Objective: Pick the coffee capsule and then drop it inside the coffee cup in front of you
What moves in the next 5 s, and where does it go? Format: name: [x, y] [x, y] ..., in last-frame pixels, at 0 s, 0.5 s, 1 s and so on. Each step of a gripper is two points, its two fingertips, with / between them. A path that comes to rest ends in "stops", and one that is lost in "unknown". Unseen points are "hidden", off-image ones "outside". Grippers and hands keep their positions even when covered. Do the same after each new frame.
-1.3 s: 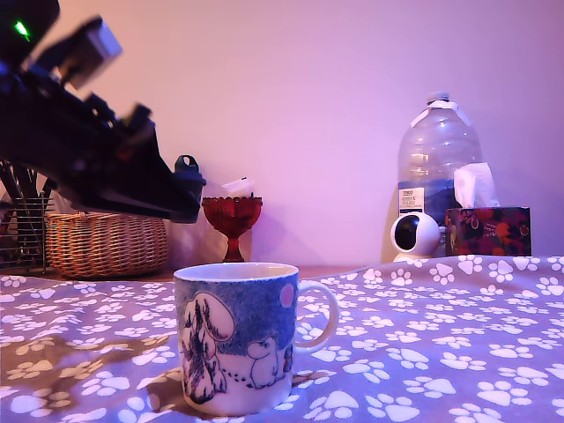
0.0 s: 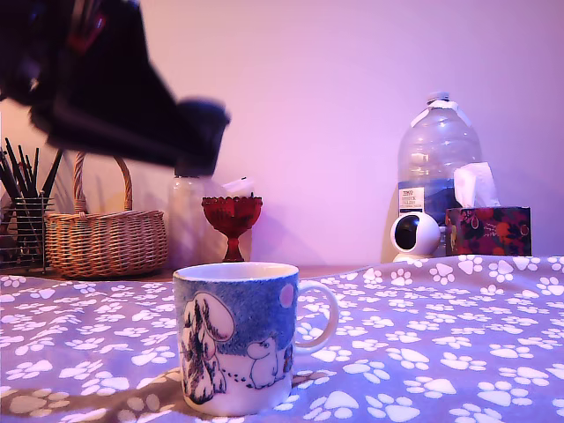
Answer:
dark blue coffee capsule: [201, 130] [225, 179] [250, 228] [249, 254] [242, 275] [240, 288] [246, 291] stops
gripper: [194, 159]/[207, 151] [215, 218]/[230, 214] [237, 257]/[254, 253] [215, 278]/[231, 277] [215, 278]/[231, 277] [204, 279]/[241, 277] [197, 227]/[231, 219] [151, 210]/[156, 209] [60, 196]/[60, 196] outside outside

